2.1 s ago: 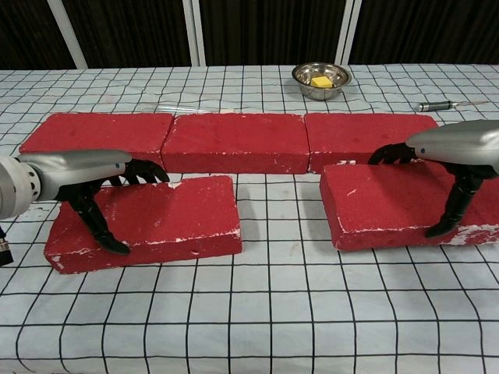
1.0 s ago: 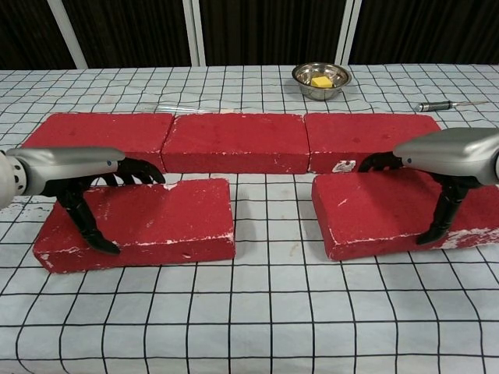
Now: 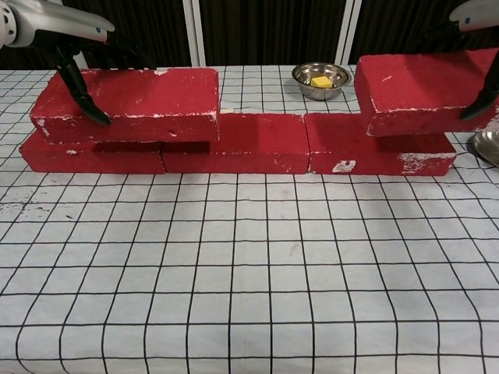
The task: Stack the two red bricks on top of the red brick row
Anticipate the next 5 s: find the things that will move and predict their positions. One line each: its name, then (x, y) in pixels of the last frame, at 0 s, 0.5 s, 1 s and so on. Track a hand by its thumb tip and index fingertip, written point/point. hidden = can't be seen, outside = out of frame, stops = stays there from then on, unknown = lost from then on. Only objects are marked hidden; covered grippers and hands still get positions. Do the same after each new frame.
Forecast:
red brick: (128, 105) (152, 91) (149, 93) (144, 97) (133, 100) (132, 107) (137, 112) (141, 113) (146, 112) stops
red brick with white scuffs: (444, 92) (374, 95) (345, 111) (324, 116) (310, 117) (313, 117) (310, 119) (310, 119) (307, 118) stops
left hand: (108, 122)/(154, 69) (135, 104)/(172, 60) (130, 106)/(170, 61) (125, 110)/(165, 65) (113, 112)/(157, 69) (114, 117)/(157, 76) (119, 121)/(162, 81) (123, 123)/(166, 82) (127, 121)/(171, 82) stops
right hand: (462, 118)/(412, 53) (372, 110)/(338, 58) (341, 127)/(307, 80) (321, 132)/(289, 84) (306, 133)/(277, 86) (308, 133)/(279, 86) (305, 136)/(277, 89) (304, 136)/(277, 89) (302, 135)/(274, 87) stops

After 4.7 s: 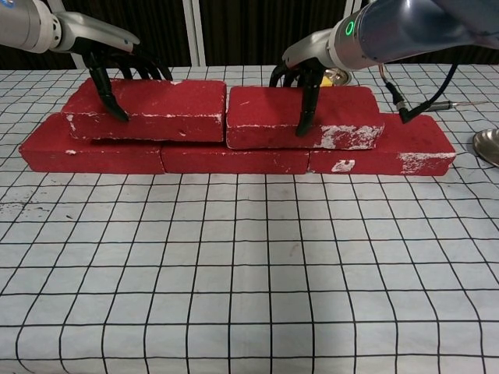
right hand: (299, 135)/(271, 87) (300, 137)/(272, 88) (300, 138)/(273, 90) (299, 139)/(273, 90) (299, 139)/(273, 90) (303, 138)/(276, 89) (303, 138)/(275, 87) (302, 138)/(274, 87) (297, 137)/(270, 85) (294, 132)/(267, 78) (288, 120)/(262, 64)

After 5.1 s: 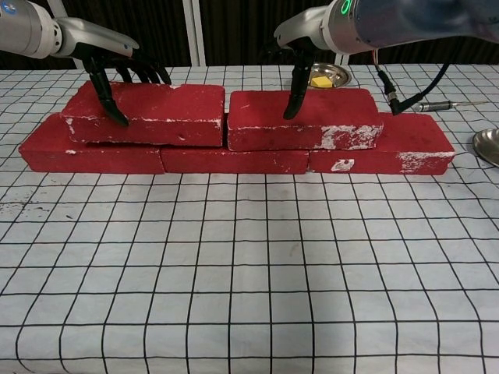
right hand: (286, 118)/(261, 61) (305, 91)/(287, 27) (314, 92)/(298, 27) (317, 94)/(300, 31) (321, 97)/(303, 33) (323, 98)/(307, 35) (326, 99)/(310, 37) (328, 100)/(312, 38) (330, 99)/(314, 37) (332, 98)/(316, 37) (336, 98)/(321, 37)

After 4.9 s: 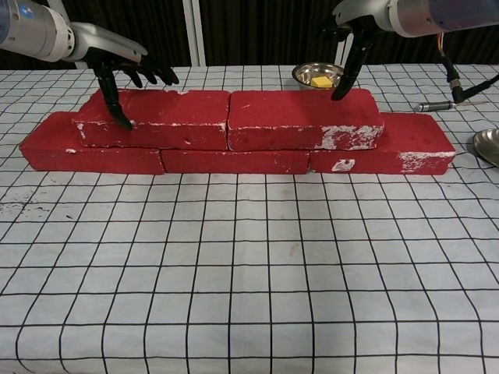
left hand: (131, 129)/(178, 83) (88, 111)/(140, 58) (41, 103)/(95, 43) (2, 137)/(48, 74) (3, 168)/(54, 111) (12, 183)/(72, 123) (11, 185)/(73, 124) (16, 186)/(75, 125) (12, 187)/(76, 125) (0, 168)/(30, 107) outside
right hand: (334, 99)/(318, 37) (344, 95)/(331, 34) (357, 91)/(344, 29) (375, 87)/(358, 21) (385, 89)/(371, 22) (392, 89)/(380, 21) (395, 88)/(384, 20) (401, 88)/(391, 19) (403, 89)/(394, 20) (410, 83)/(404, 11) outside

